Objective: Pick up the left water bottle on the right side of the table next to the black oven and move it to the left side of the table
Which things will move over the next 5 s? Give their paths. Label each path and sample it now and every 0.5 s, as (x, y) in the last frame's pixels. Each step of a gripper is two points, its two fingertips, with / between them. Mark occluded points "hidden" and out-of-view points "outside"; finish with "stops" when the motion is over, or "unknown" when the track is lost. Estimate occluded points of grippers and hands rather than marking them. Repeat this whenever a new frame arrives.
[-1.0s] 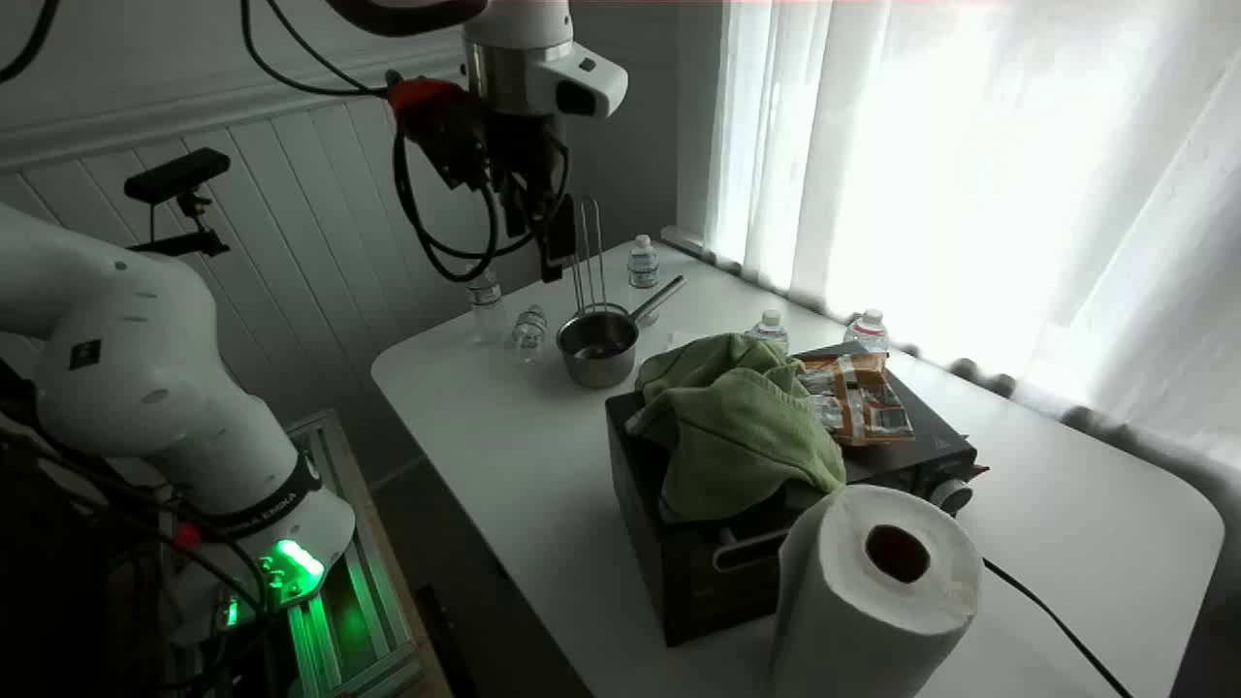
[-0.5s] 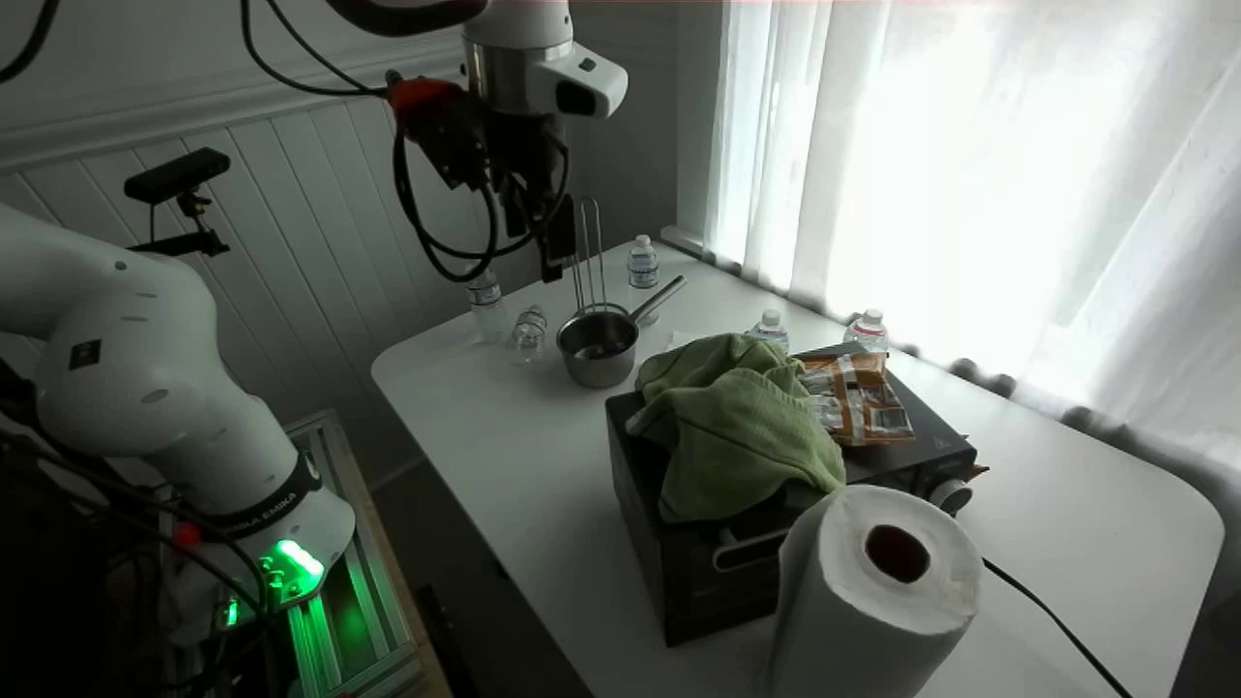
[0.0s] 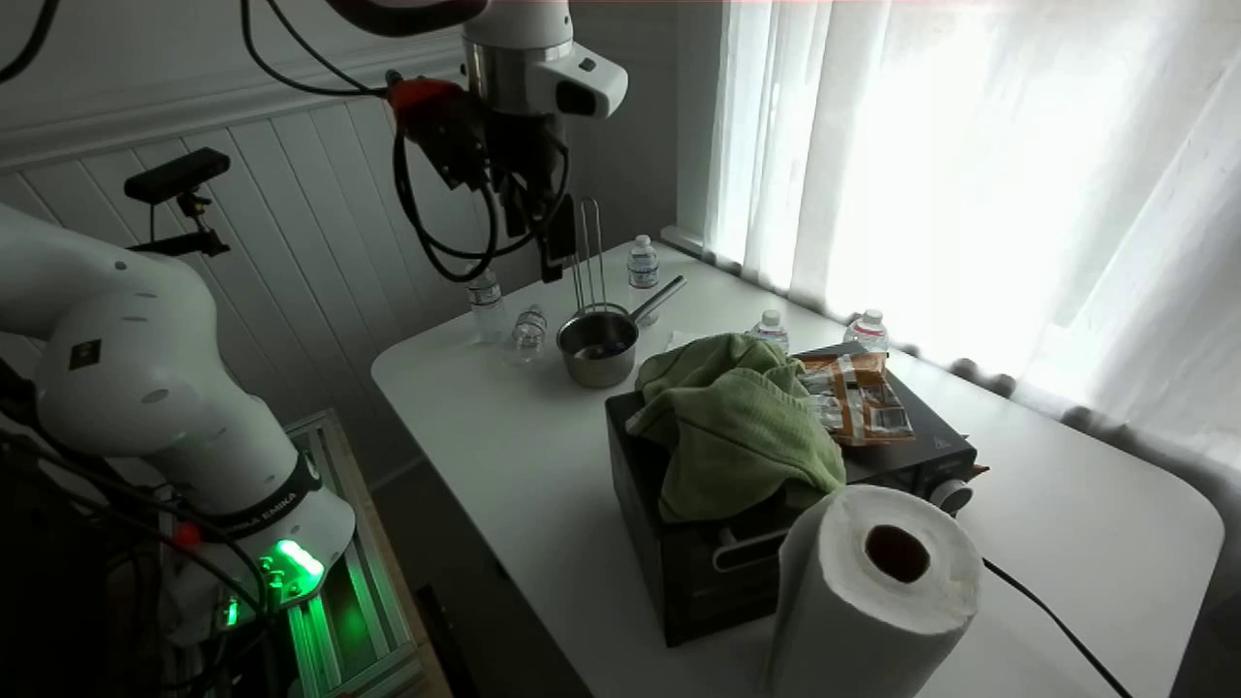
clear plastic water bottle: (766, 364) (766, 364) (766, 364) (766, 364) (766, 364) (766, 364) (766, 364) (766, 364) (766, 364) (766, 351) (756, 277)
gripper: (553, 280)/(521, 240) (553, 280)/(521, 240) (608, 259)/(585, 224) (677, 262)/(664, 230) (731, 287)/(721, 255) (760, 318)/(752, 284) (768, 330)/(762, 298) (772, 330)/(769, 312) (773, 327)/(771, 315) (772, 321)/(770, 309) (768, 224)/(764, 215)

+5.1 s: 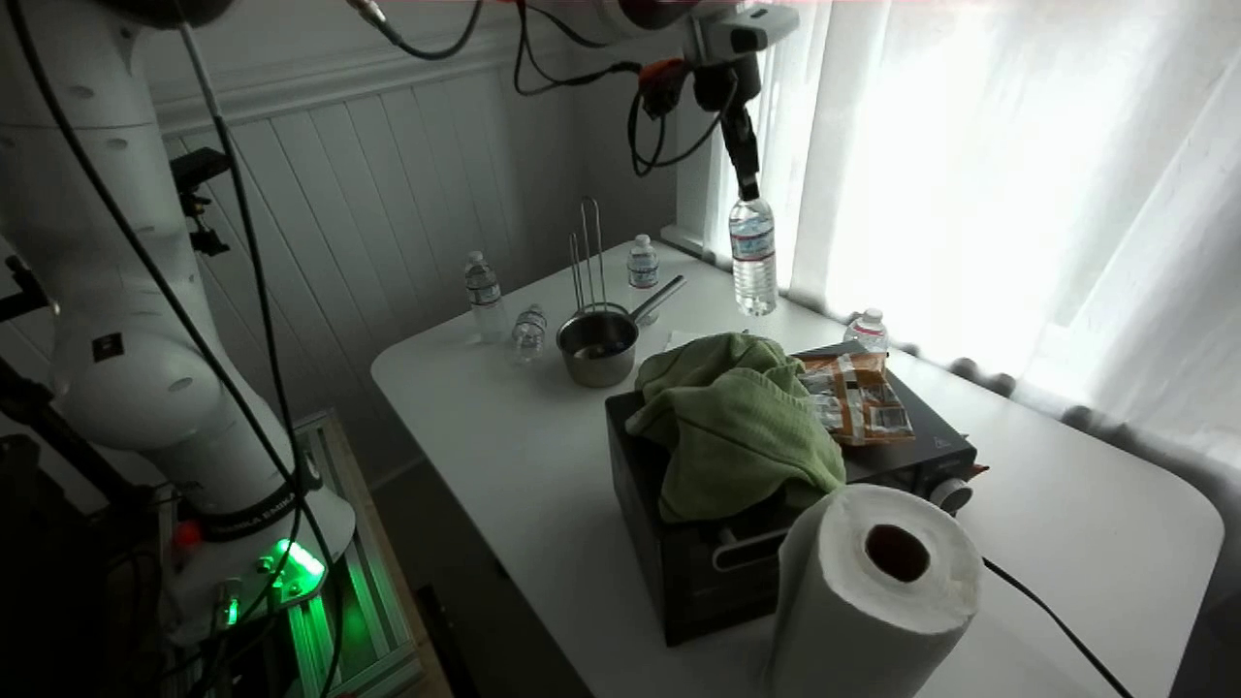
clear plastic water bottle: (752, 254) (674, 201) (614, 157) (603, 156) (591, 189) (582, 208) (573, 227) (567, 240) (561, 253) (556, 264) (556, 264)
gripper: (754, 200)/(750, 192) (649, 132)/(645, 127) (608, 97)/(602, 92) (602, 102)/(594, 98) (589, 150)/(579, 145) (586, 154)/(576, 150) (574, 191)/(564, 187) (566, 220)/(555, 217) (568, 221)/(549, 217) (569, 190)/(535, 183) (538, 147)/(509, 142)

